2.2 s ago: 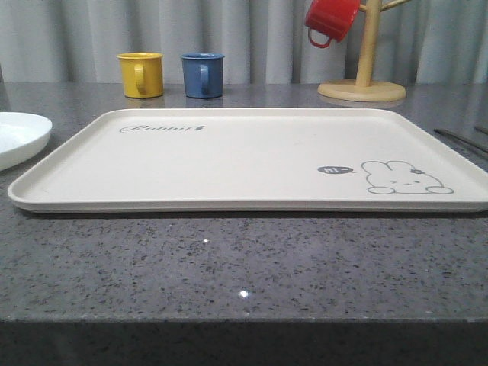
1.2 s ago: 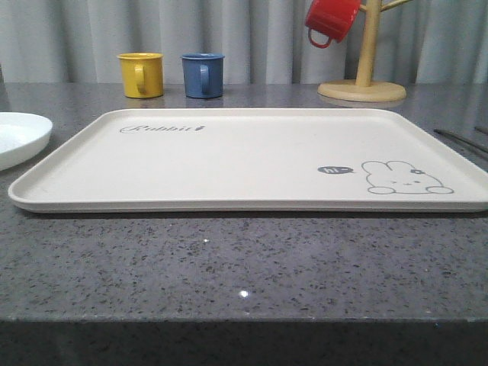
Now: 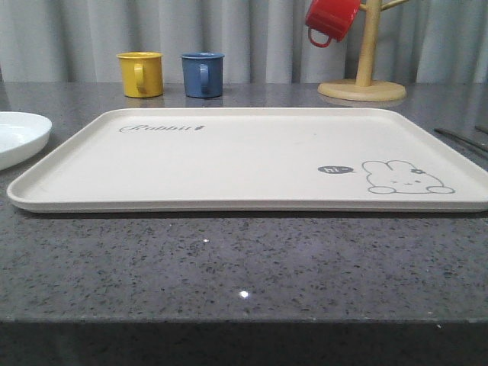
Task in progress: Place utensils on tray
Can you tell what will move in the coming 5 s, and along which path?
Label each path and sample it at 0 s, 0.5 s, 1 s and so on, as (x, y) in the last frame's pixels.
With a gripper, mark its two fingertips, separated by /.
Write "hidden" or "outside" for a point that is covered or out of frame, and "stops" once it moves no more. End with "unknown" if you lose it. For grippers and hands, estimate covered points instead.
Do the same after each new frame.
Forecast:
white plate: (15, 140) (15, 140) (15, 140) (13, 134) (10, 125) (7, 116) (68, 78) (152, 112) (167, 146) stops
left gripper: outside outside outside outside outside outside (145, 37)/(162, 44) (188, 106)/(208, 114) (197, 139)/(235, 152) (110, 85)/(142, 90) (13, 21)/(37, 17)

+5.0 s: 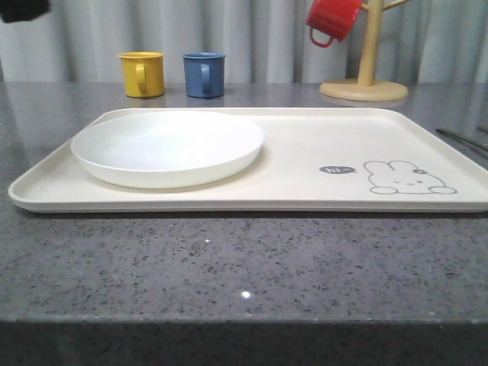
metal fork: (468, 142) (468, 142) (468, 142) (468, 142) (468, 142) (468, 142) (468, 142) (468, 142) (470, 129) (438, 77) (351, 111)
right gripper: outside outside outside outside outside outside outside (479, 156)/(486, 156) (486, 144)/(486, 144) (426, 84)/(434, 85) (332, 113)/(344, 113)

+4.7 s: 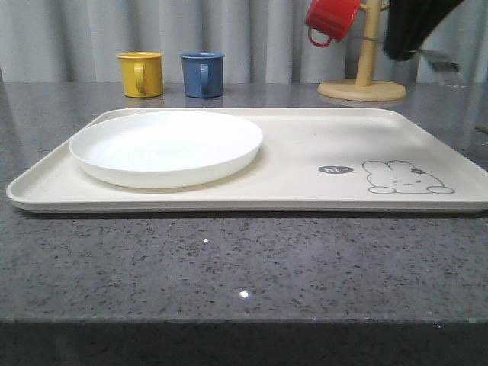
metal fork: (420, 54) (314, 141) (305, 156) stops
pair of metal chopsticks: (483, 130) (483, 130) (483, 130) (483, 130) (483, 130) (483, 130) (483, 130) (485, 129) (483, 90) (411, 109) (365, 147)
right gripper: (393, 58)/(406, 59) (300, 142)/(312, 142) (290, 151)/(304, 150) (304, 96)/(327, 95) outside outside outside outside outside (364, 133)/(380, 136) (356, 148)/(373, 150)

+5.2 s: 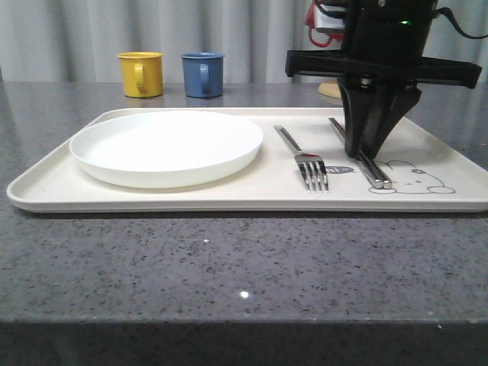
metal spoon: hidden hidden hidden hidden hidden hidden (438, 106) (428, 144) (426, 156) (427, 160) (427, 160)
right gripper: (352, 156)/(369, 158) outside outside outside outside outside (417, 102)/(431, 103) (410, 141)/(423, 142) (397, 92)/(415, 93) (387, 40)/(409, 42) outside

